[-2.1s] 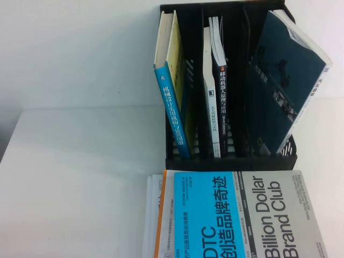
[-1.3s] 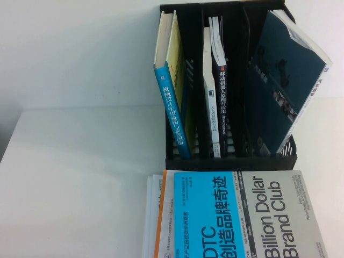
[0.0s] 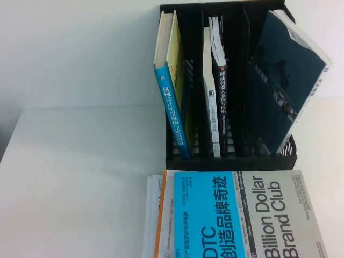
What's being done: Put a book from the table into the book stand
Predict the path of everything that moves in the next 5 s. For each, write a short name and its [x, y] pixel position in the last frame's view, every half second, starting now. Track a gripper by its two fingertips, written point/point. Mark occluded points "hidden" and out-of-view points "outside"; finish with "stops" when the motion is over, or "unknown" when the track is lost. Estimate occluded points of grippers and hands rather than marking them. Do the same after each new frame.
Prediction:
blue and grey DTC book: [245, 223] [245, 223] [245, 223] [245, 223] [245, 223] [245, 223] [245, 223] [245, 223] [243, 224] [231, 222] [207, 221]
robot's left gripper: outside outside outside outside outside [59, 238]/[59, 238] [70, 213]/[70, 213] [99, 213]/[99, 213] [105, 208]/[105, 208] [114, 195]/[118, 190] [120, 193]/[126, 182]
robot's right gripper: outside outside outside outside outside outside [339, 196]/[339, 196] [317, 205]/[317, 205] [315, 228]/[315, 228] [307, 213]/[307, 213] [276, 210]/[276, 210]

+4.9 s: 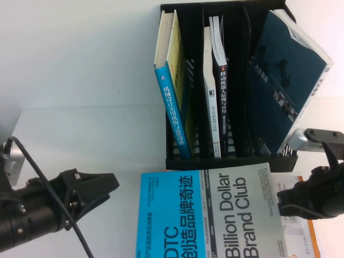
blue and grey DTC book: [209, 220] [201, 222] [199, 222] [194, 223] [184, 223] [175, 223] [172, 223] [169, 217] [166, 210] [163, 203] [159, 171]
robot's left gripper: [114, 191]/[121, 181] [91, 192]/[97, 177] [89, 220]/[96, 201] [119, 212]/[126, 194] [135, 218]/[144, 201] [134, 221]/[144, 207] [129, 222]/[137, 208] [129, 222]/[136, 209] [131, 219]/[134, 212] [125, 190]/[128, 182] [119, 173]/[122, 165]
robot's right gripper: [280, 211]/[280, 211] [270, 218]/[270, 218] [268, 218]/[268, 218] [261, 220]/[261, 220] [252, 216]/[252, 216] [242, 218]/[242, 218] [240, 216]/[240, 216] [236, 212]/[236, 212] [238, 214]/[238, 214] [277, 195]/[277, 195] [286, 189]/[286, 189]

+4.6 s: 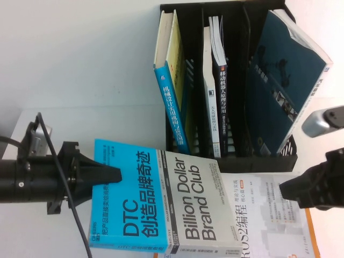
blue and grey DTC book: [162, 201] [158, 163] [154, 125] [149, 87] [194, 80] [239, 73] [243, 77] [247, 82] [252, 86] [266, 89] [279, 92]
robot's left gripper: [124, 185]/[127, 177] [117, 170]/[120, 162] [107, 137]/[111, 128] [99, 67]/[103, 55] [211, 57]/[221, 47] [222, 42]/[233, 33] [246, 56]/[257, 49] [251, 66]/[262, 60] [264, 47]/[283, 34] [275, 29]/[284, 25] outside
robot's right gripper: [280, 191]/[280, 191] [289, 188]/[289, 188] [306, 160]/[307, 160] outside outside outside outside outside outside [333, 201]/[333, 201] [337, 201]/[337, 201]

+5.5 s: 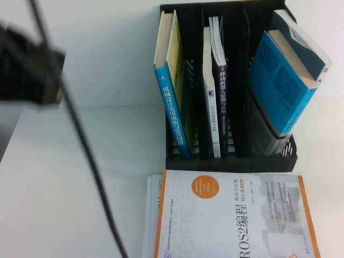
robot's left gripper: [63, 62]/[63, 62] [61, 192]/[61, 192] [56, 184]/[56, 184] [58, 188]/[58, 188] [1, 216]/[2, 216] outside outside stops

